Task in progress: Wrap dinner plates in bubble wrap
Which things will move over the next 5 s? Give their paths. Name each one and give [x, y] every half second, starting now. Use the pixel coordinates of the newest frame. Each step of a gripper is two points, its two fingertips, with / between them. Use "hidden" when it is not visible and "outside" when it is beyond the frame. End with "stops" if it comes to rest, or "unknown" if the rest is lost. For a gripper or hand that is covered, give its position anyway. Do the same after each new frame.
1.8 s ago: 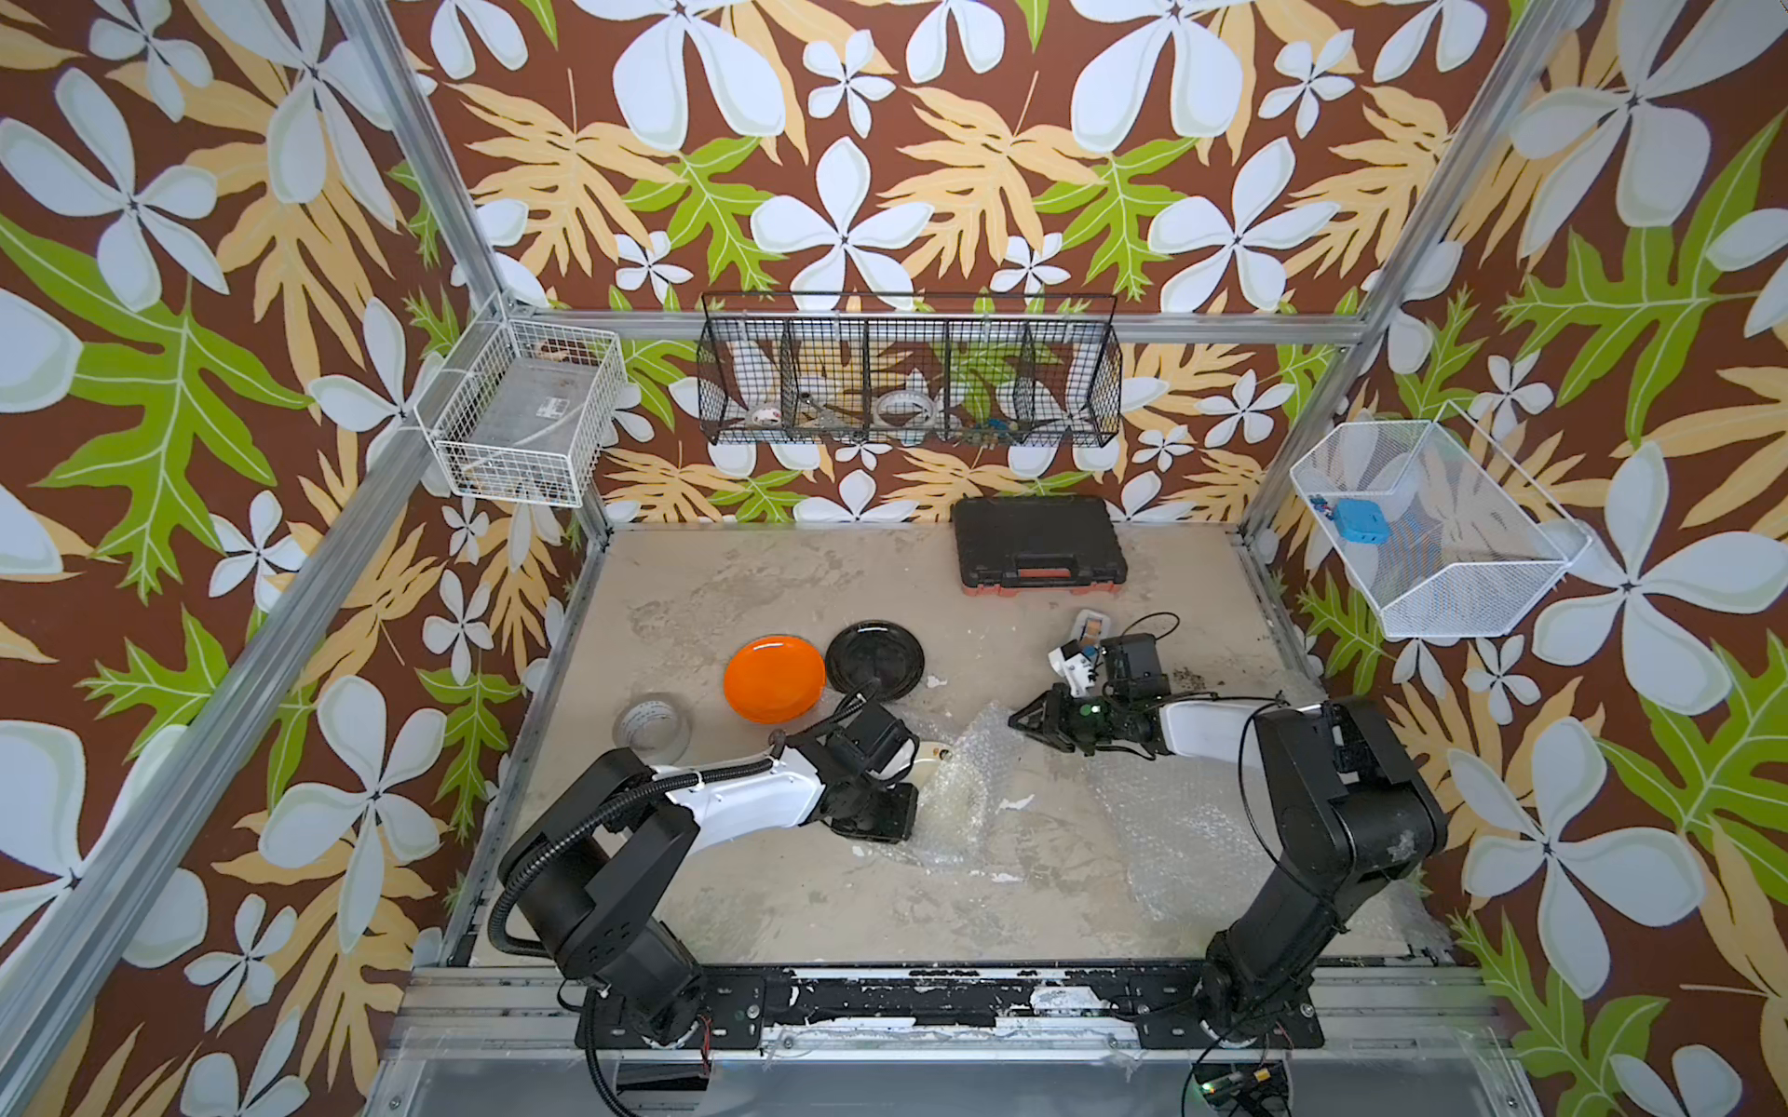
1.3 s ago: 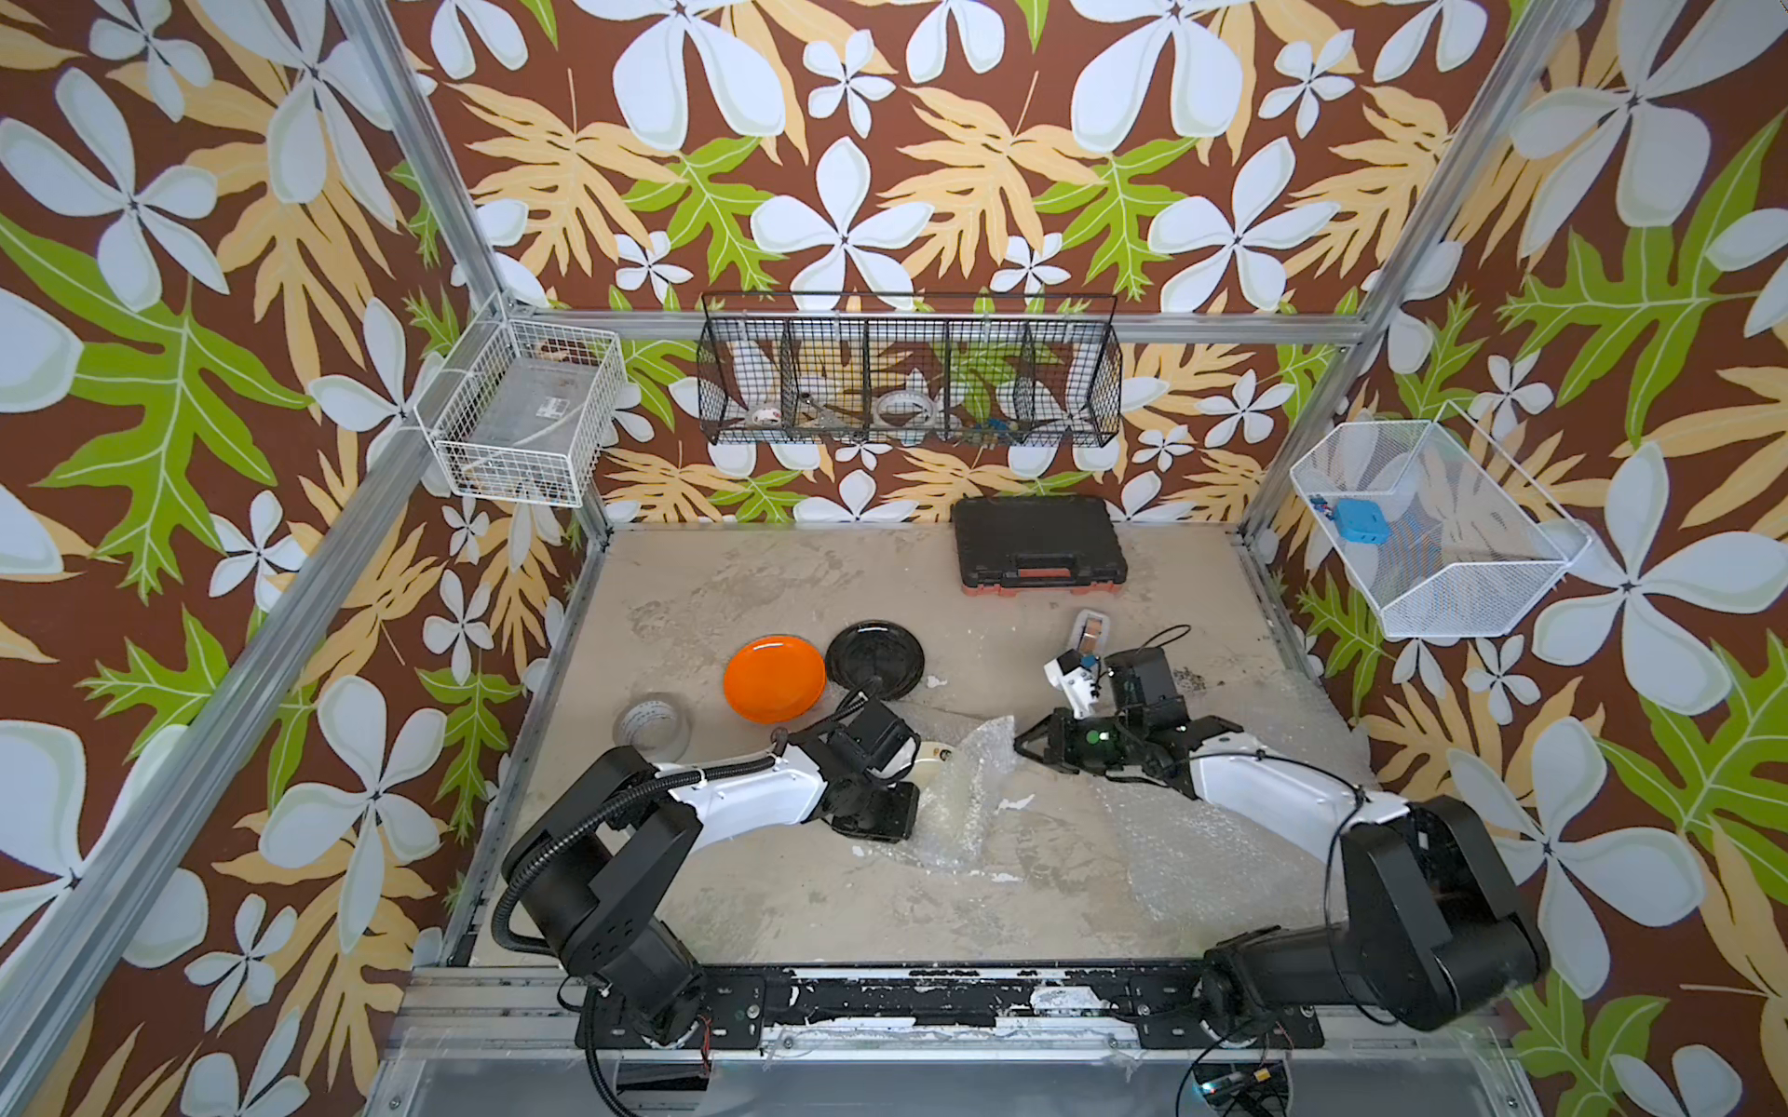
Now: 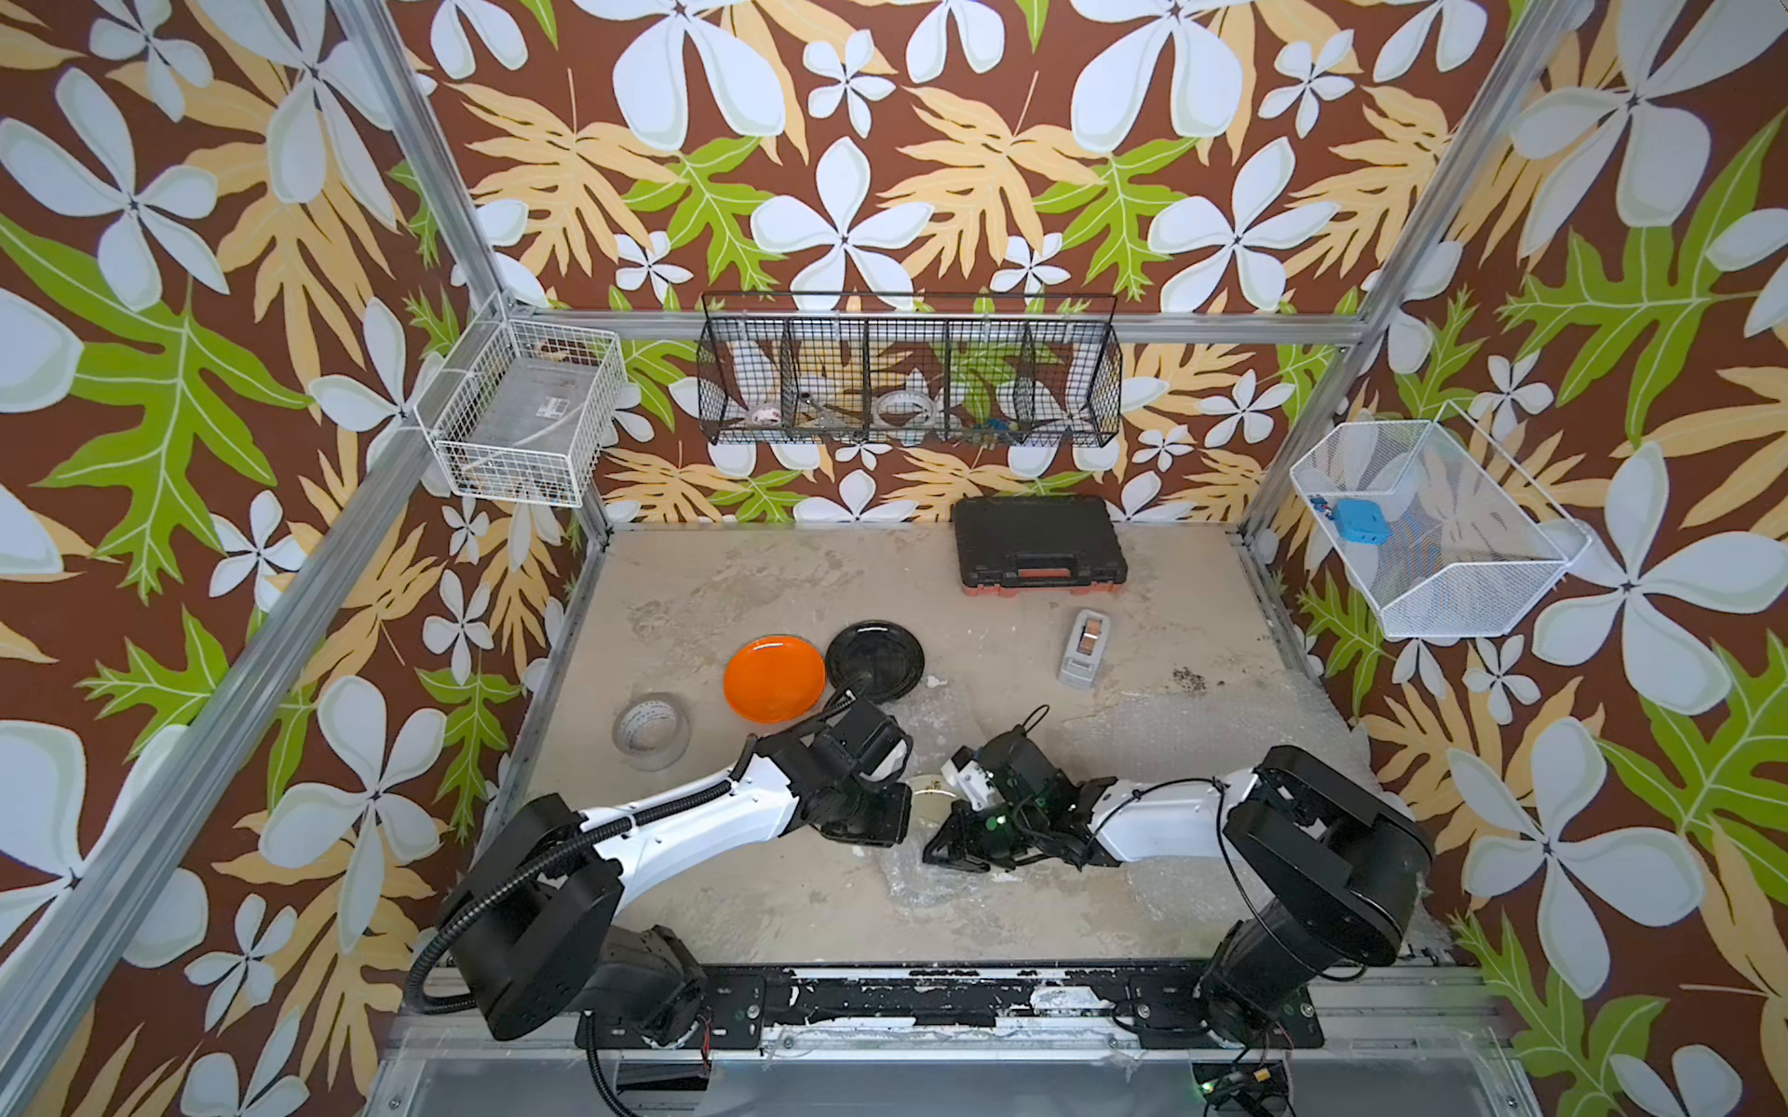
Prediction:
robot's left gripper: [904, 827]/[908, 828] [907, 812]/[913, 812] [899, 842]/[916, 842] [909, 842]/[914, 842] [911, 841]/[915, 842] [912, 840]/[915, 841] [914, 836]/[917, 837] [915, 838]/[918, 839] [920, 831]/[922, 832] [892, 747]/[917, 746] [927, 749]/[956, 750]
robot's right gripper: [924, 857]/[925, 858] [926, 857]/[928, 857] [924, 860]/[926, 860] [920, 838]/[932, 842] [1001, 713]/[1024, 725] [980, 683]/[987, 686] [993, 689]/[994, 690] [966, 831]/[967, 831] [933, 880]/[935, 880] stops

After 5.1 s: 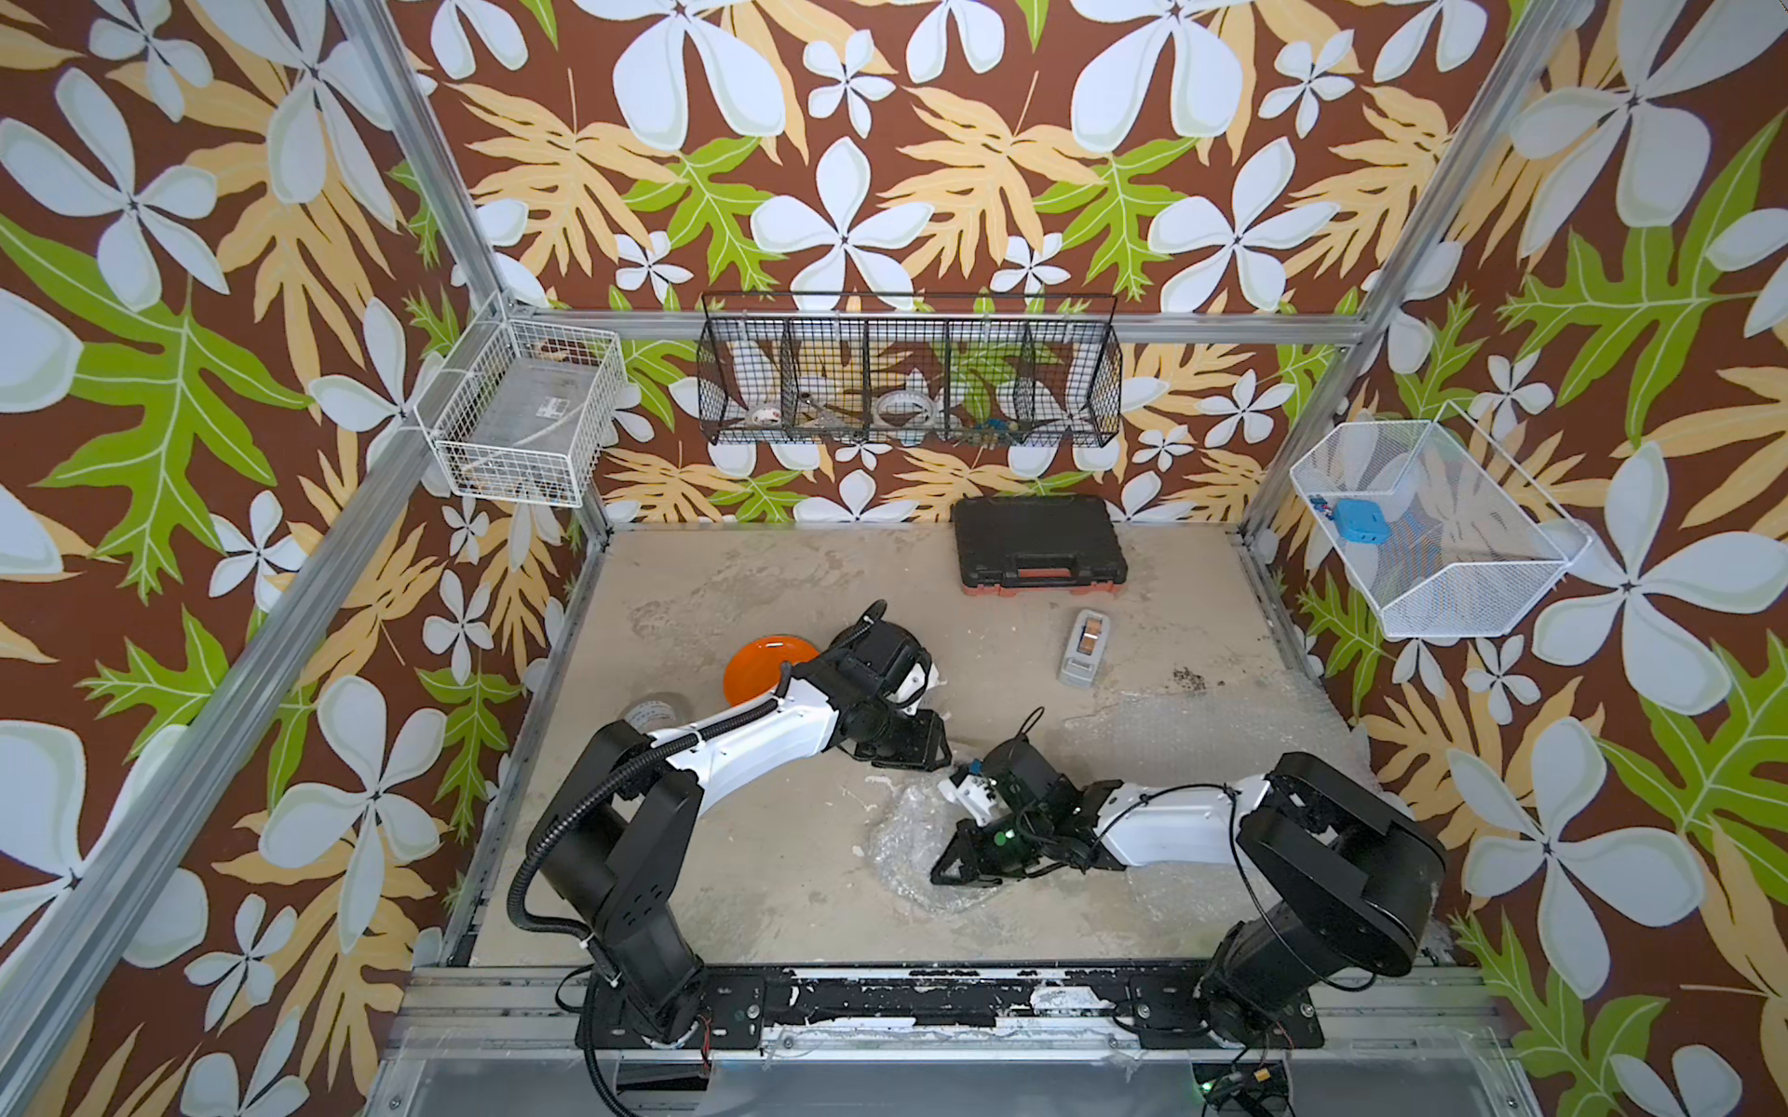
cream dinner plate: [933, 843] [934, 843] [936, 843] [942, 846] [949, 849] [956, 852] [961, 864] [963, 872] [958, 874] [950, 873] [943, 872]
clear bubble wrap sheet: [930, 843] [933, 845] [935, 846] [942, 849] [949, 852] [956, 855] [961, 865] [963, 872] [958, 874] [949, 875] [940, 876]
robot's left gripper: [926, 756]/[952, 758] [938, 756]/[938, 756] [909, 830]/[909, 830] [932, 888]/[932, 888] [938, 898]/[938, 898] [938, 873]/[938, 873] [946, 915]/[946, 915] [952, 920]/[952, 920] [933, 884]/[947, 883] [949, 842]/[950, 842] [924, 880]/[925, 880]
robot's right gripper: [934, 879]/[935, 879] [934, 879]/[935, 879] [935, 875]/[936, 875] [935, 874]/[936, 874] [951, 850]/[963, 853] [958, 881]/[959, 882] [957, 883]/[958, 884] [947, 863]/[948, 863] [962, 885]/[963, 885] [966, 878]/[967, 877] [953, 841]/[954, 841]

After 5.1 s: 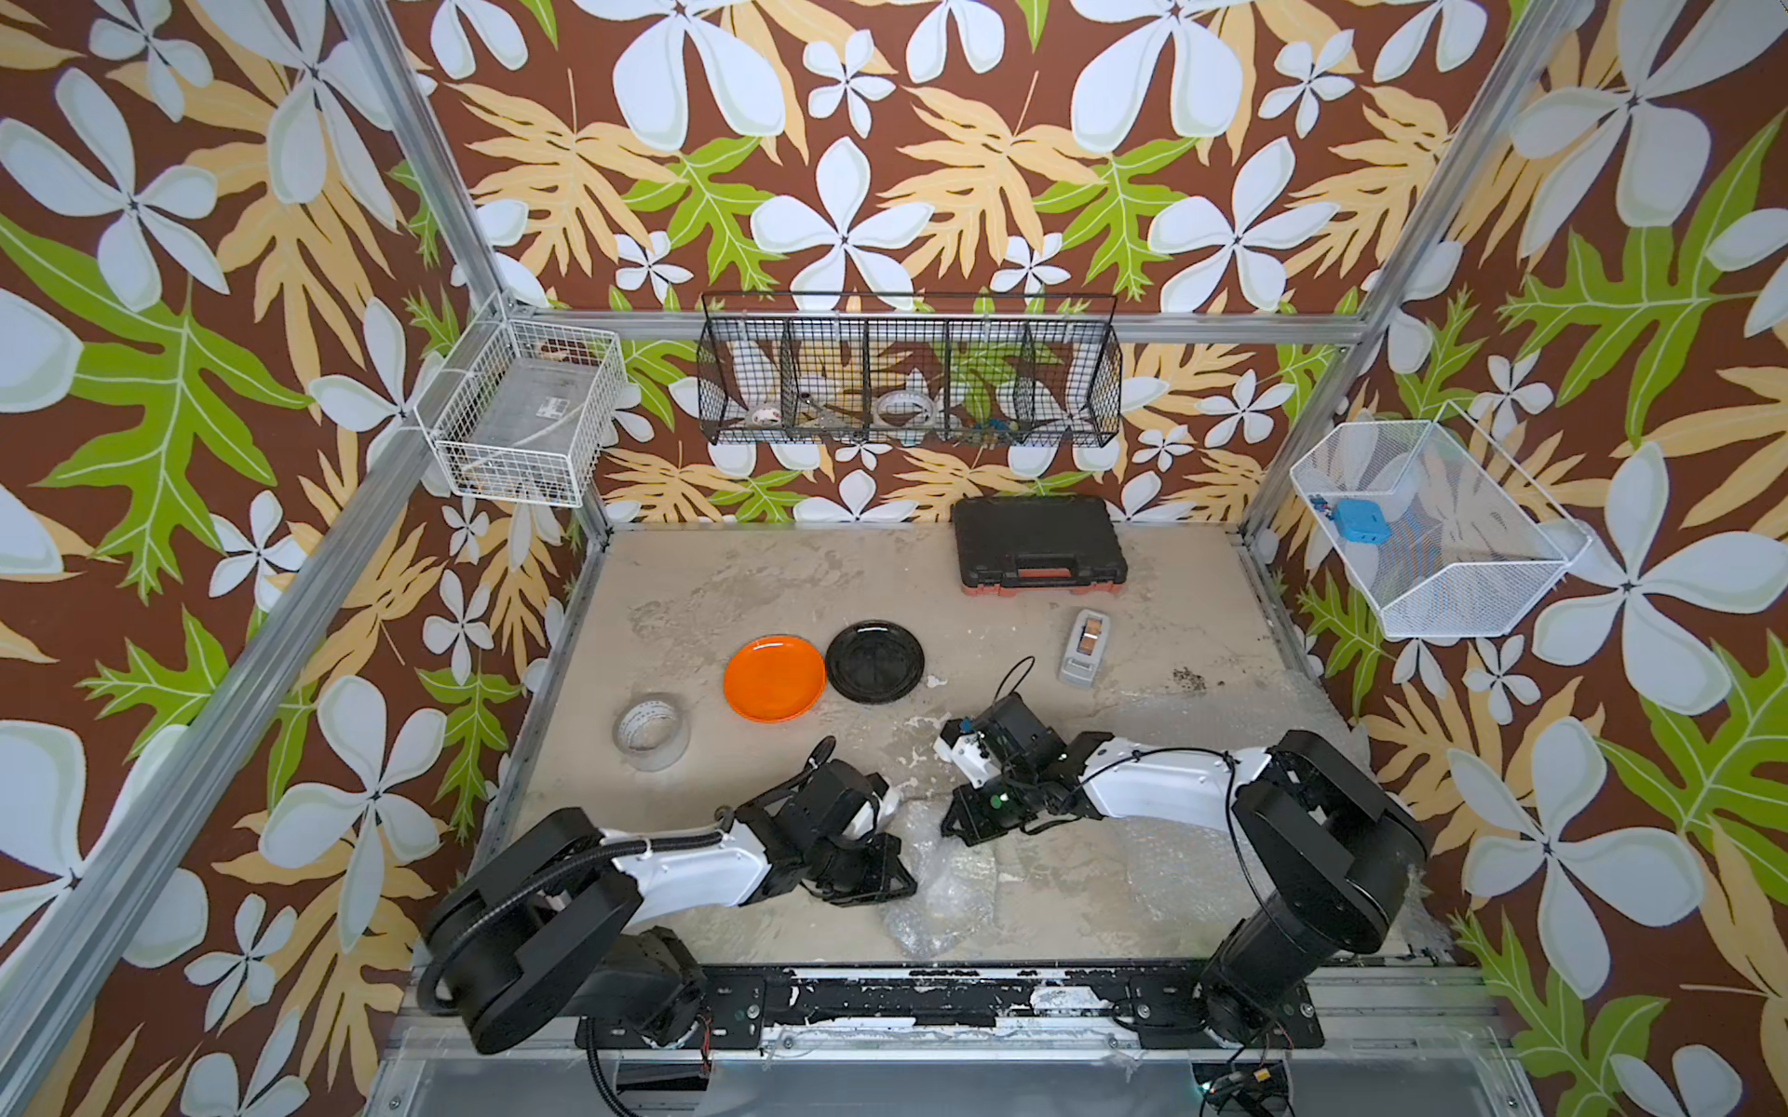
robot's left gripper: [915, 891]/[915, 891] [935, 833]/[937, 832] [932, 886]/[933, 886] [935, 887]/[935, 887] [929, 882]/[930, 882] [915, 860]/[923, 859] [935, 868]/[940, 867] [937, 885]/[940, 884] [935, 856]/[941, 855] stops
robot's right gripper: [944, 831]/[946, 831] [947, 834]/[948, 833] [943, 805]/[945, 805] [917, 866]/[942, 864] [958, 879]/[960, 879] [972, 876]/[973, 876] [969, 860]/[970, 859] [960, 844]/[968, 842] [970, 874]/[971, 873] [964, 838]/[965, 838] [953, 898]/[955, 897]

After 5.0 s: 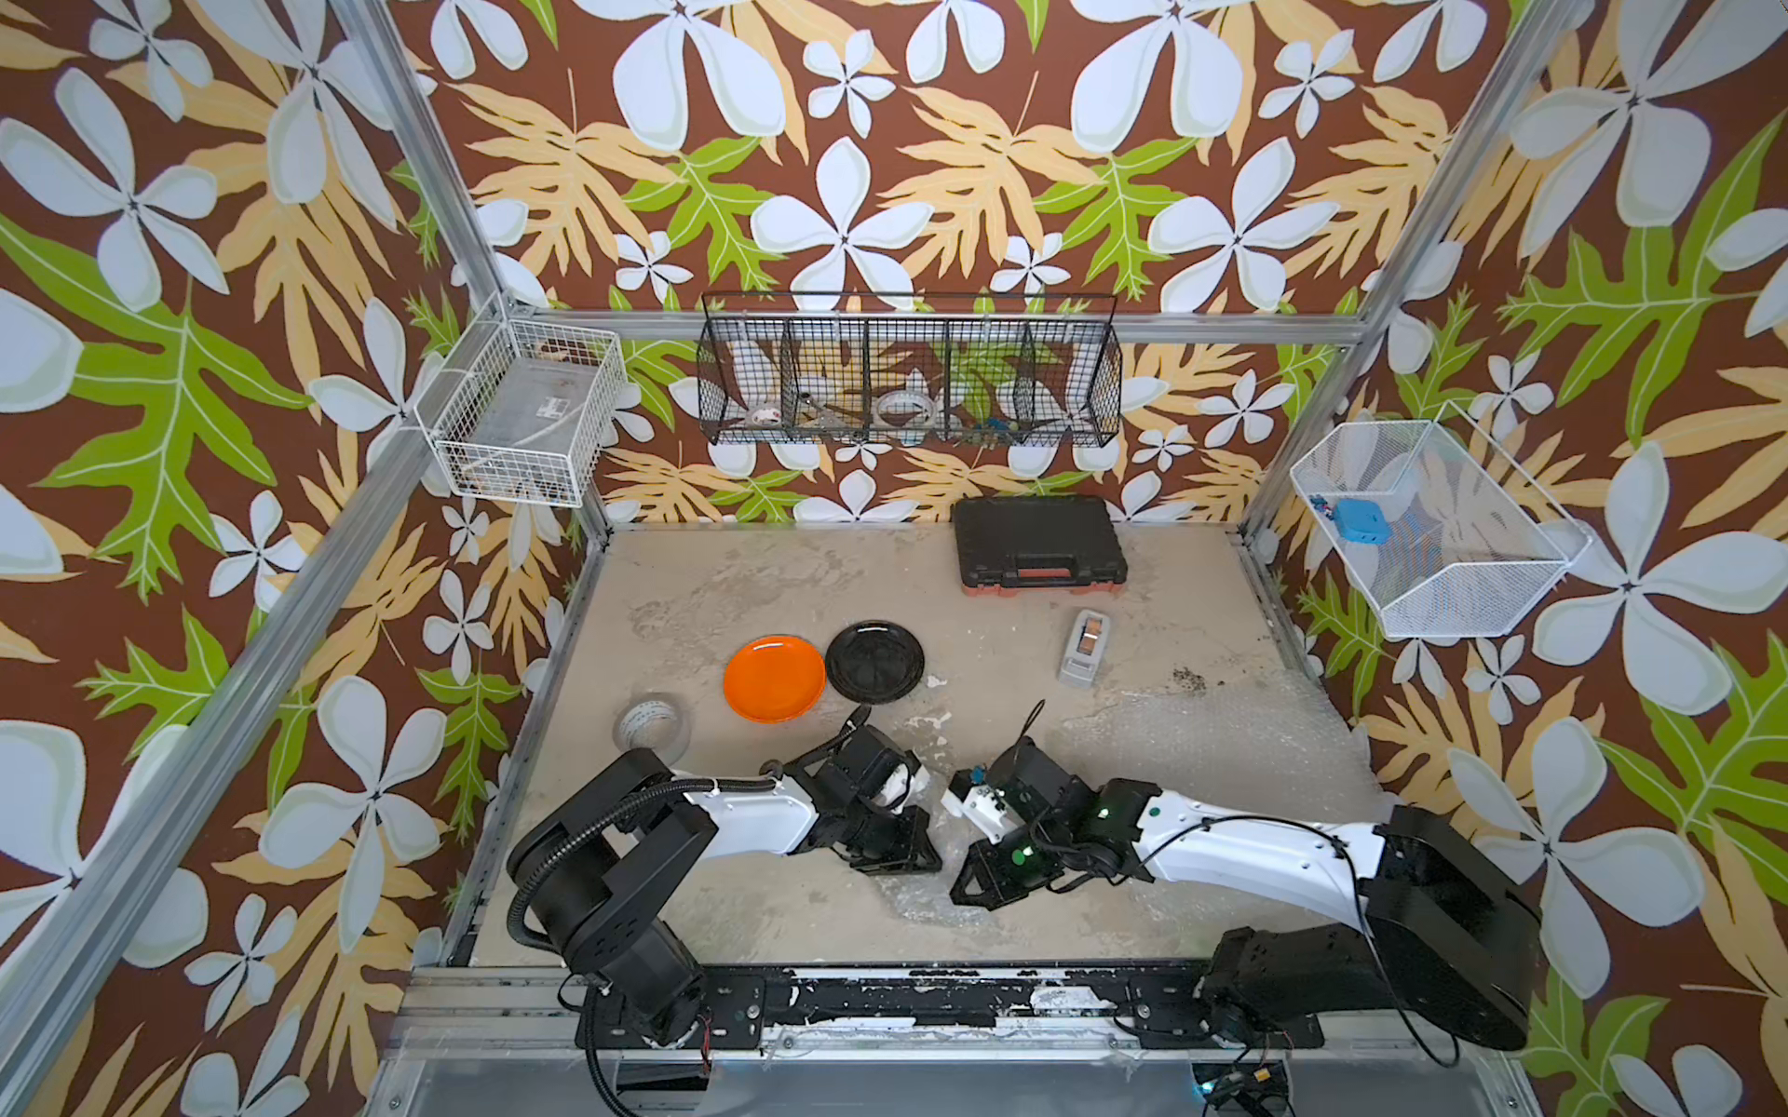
robot's right gripper: [953, 898]/[955, 897] [961, 840]/[969, 839] [1096, 652]/[1108, 663] [1099, 639]/[1107, 650] [1084, 653]/[1093, 664] [1076, 649]/[1082, 657] [1082, 651]/[1083, 652] [1072, 671]/[1073, 672] [1094, 689]/[1096, 691] [1091, 644]/[1097, 654] [1078, 647]/[1084, 657]

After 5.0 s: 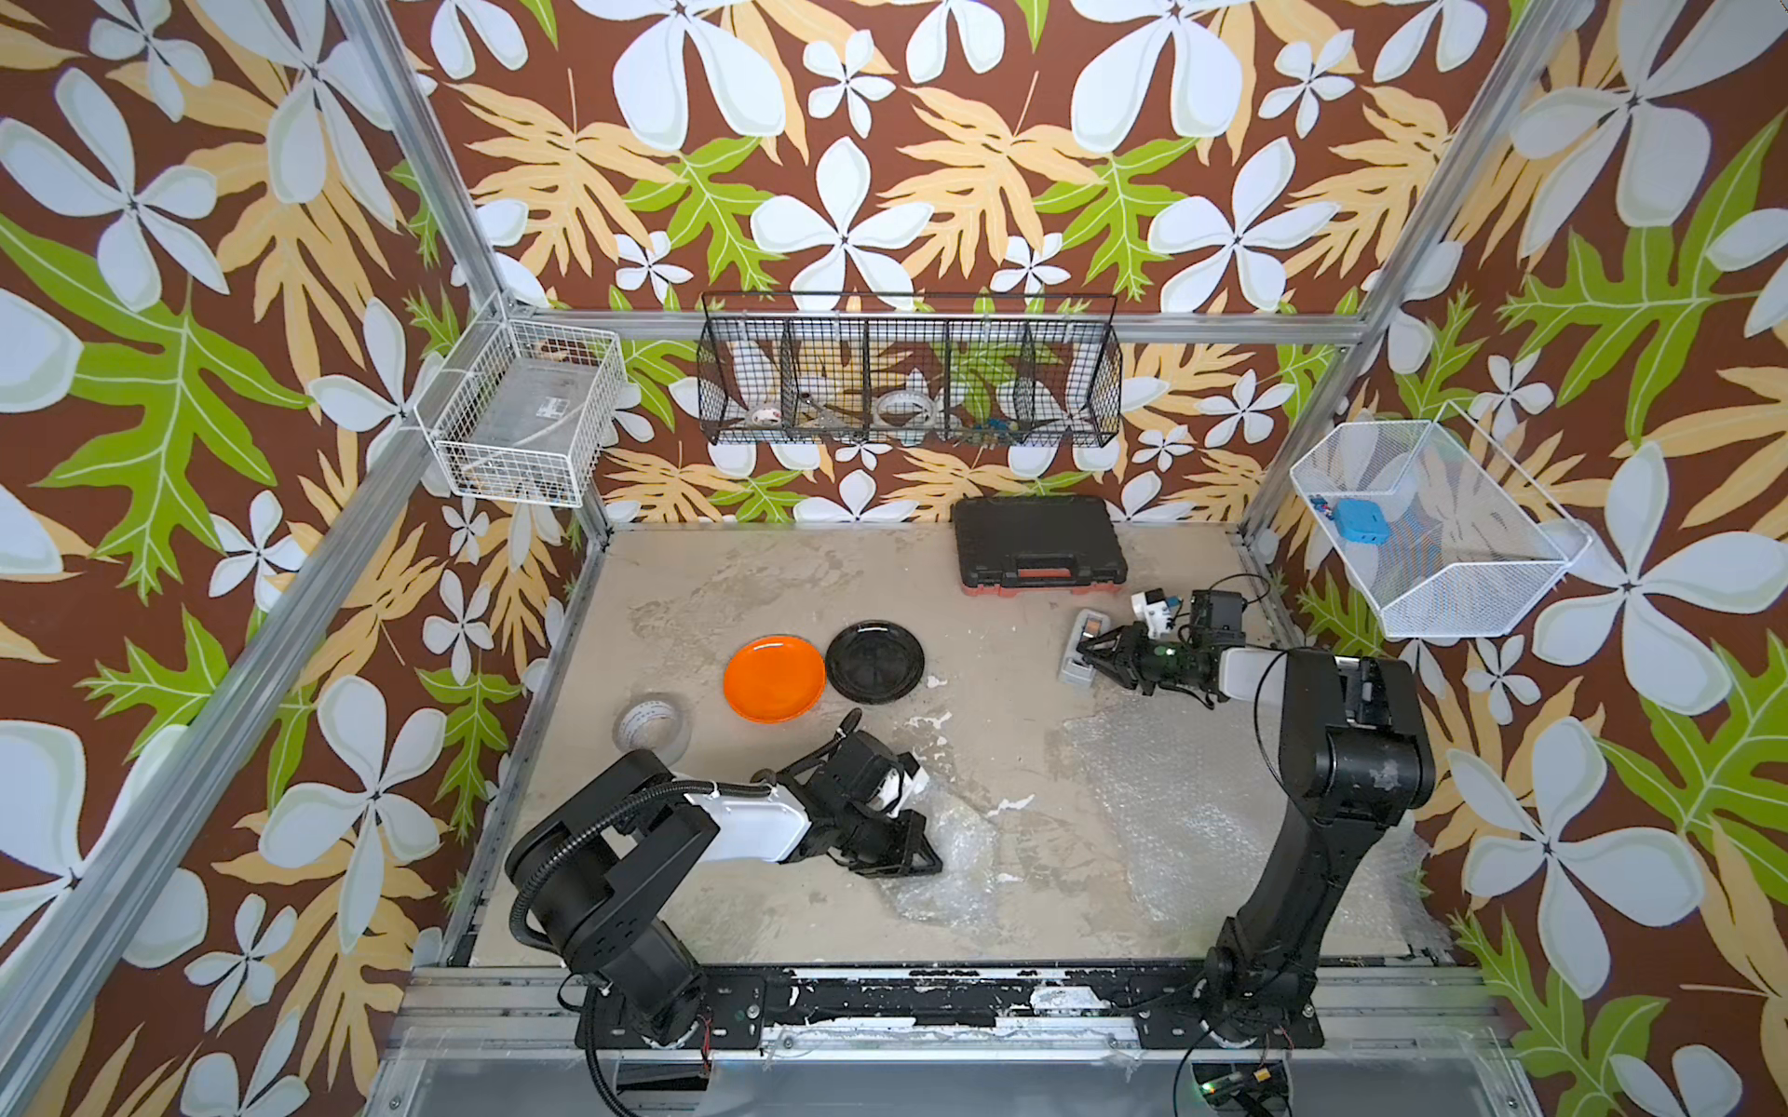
robot's right gripper: [1078, 647]/[1084, 656] [1076, 649]/[1079, 654] [1078, 652]/[1078, 653] [1081, 646]/[1081, 647] [1078, 672]/[1078, 673] [1062, 716]/[1062, 716] [1053, 730]/[1053, 731] [1044, 744]/[1059, 766] [1124, 717]/[1149, 746] [1107, 678]/[1133, 697] [1087, 659]/[1111, 673]

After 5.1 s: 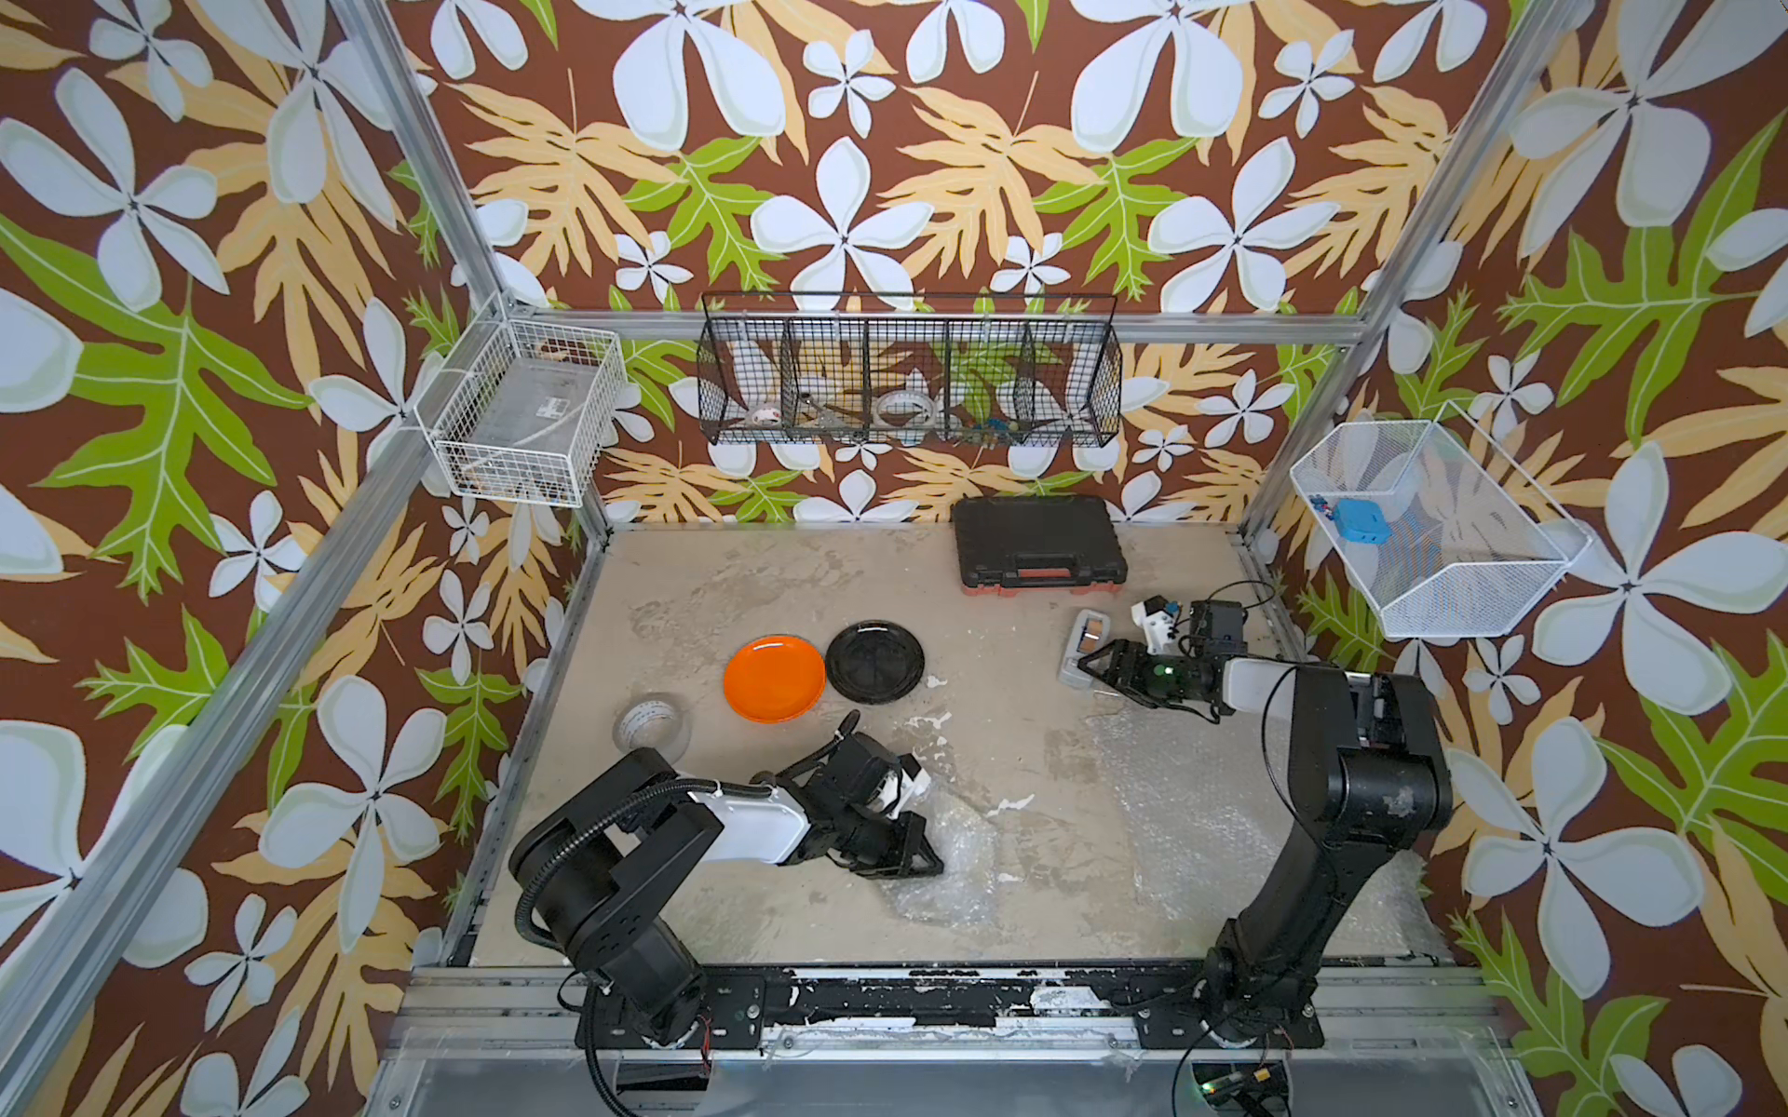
robot's right gripper: [1080, 663]/[1104, 677] [1071, 679]/[1090, 689] [1075, 678]/[1092, 682] [1064, 689]/[1083, 691] [1060, 682]/[1078, 686] [1067, 687]/[1076, 689] [1076, 687]/[1077, 687] [1100, 697]/[1102, 697] [1095, 668]/[1117, 673] [1055, 686]/[1091, 688] [1071, 689]/[1092, 688]

